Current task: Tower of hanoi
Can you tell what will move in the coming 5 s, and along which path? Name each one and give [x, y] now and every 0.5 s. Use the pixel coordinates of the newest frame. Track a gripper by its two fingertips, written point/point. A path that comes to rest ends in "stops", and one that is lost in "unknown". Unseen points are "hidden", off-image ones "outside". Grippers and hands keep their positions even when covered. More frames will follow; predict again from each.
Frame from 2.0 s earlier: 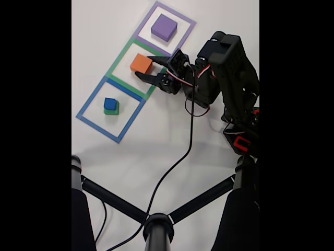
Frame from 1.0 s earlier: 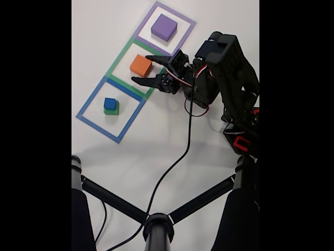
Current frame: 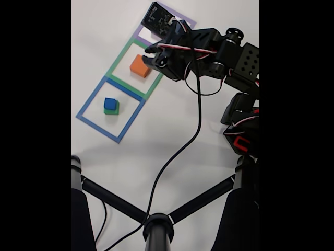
black robot gripper: [146, 51]/[142, 57] [158, 67]/[157, 75] [150, 76]/[145, 98] [137, 81]/[131, 112] [127, 85]/[121, 119] [117, 86]/[112, 120] [108, 92]/[104, 124] [105, 94]/[102, 128] [107, 96]/[103, 122] [108, 97]/[104, 115] [106, 96]/[103, 108]

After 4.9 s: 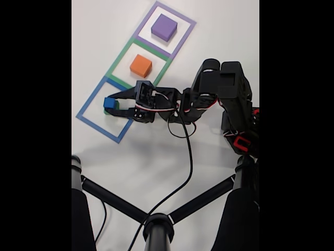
small blue cube: [110, 103] [100, 96] [107, 58] [140, 11] hidden hidden [171, 14] [171, 19] [169, 19] [168, 21] [168, 22]
black robot gripper: [108, 97]/[105, 109] [99, 89]/[95, 103] [107, 52]/[101, 67] [142, 6]/[133, 21] outside outside [174, 10]/[164, 17] [176, 15]/[165, 22] [173, 15]/[162, 22] [172, 16]/[161, 23] [172, 15]/[154, 27]

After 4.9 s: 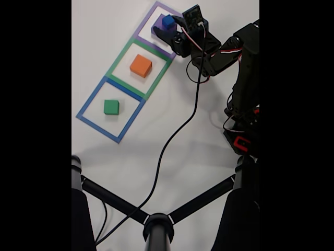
black robot gripper: [172, 16]/[154, 28] [173, 10]/[153, 22] [175, 25]/[164, 34] [176, 41]/[170, 52] [167, 58]/[157, 84] [141, 69]/[132, 104] [128, 79]/[122, 117] [124, 86]/[119, 123] [117, 91]/[113, 127] [109, 95]/[107, 131] [110, 96]/[107, 132]

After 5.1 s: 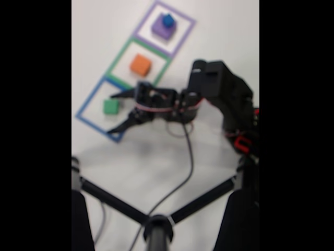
green cube: [111, 107] [111, 107] [113, 105] [108, 101] [106, 88] [127, 66] [148, 45] [149, 45] [146, 49] [142, 54] [143, 58]
black robot gripper: [110, 96]/[108, 132] [110, 97]/[106, 123] [111, 97]/[107, 114] [106, 93]/[102, 109] [104, 79]/[100, 98] [128, 58]/[120, 77] [151, 37]/[140, 56] [153, 36]/[141, 55] [149, 41]/[138, 57] [145, 46]/[134, 60] [145, 50]/[135, 64]

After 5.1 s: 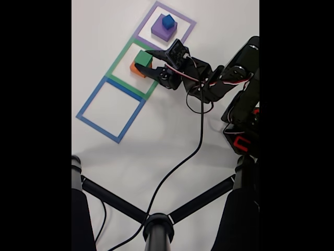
black robot gripper: [146, 51]/[135, 64] [143, 51]/[133, 65] [143, 52]/[132, 66] [141, 52]/[131, 65] [142, 52]/[131, 66] [142, 52]/[130, 68] [140, 49]/[126, 70] [140, 40]/[128, 59] [163, 28]/[157, 35] [197, 16]/[188, 23] [199, 17]/[180, 28]

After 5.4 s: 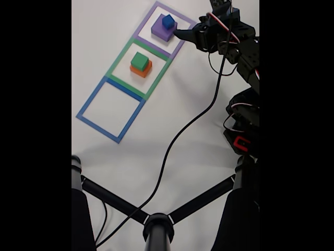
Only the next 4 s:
small blue cube: [168, 22] [168, 22] [168, 22] [168, 22] [168, 22] [170, 20] [171, 17] [171, 13] [172, 10]
black robot gripper: [200, 18]/[174, 32] [190, 18]/[167, 32] [181, 18]/[159, 32] [175, 18]/[154, 31] [175, 15]/[157, 25] [175, 14]/[161, 23] [175, 12]/[163, 20] [175, 8]/[163, 16] [175, 4]/[163, 13]

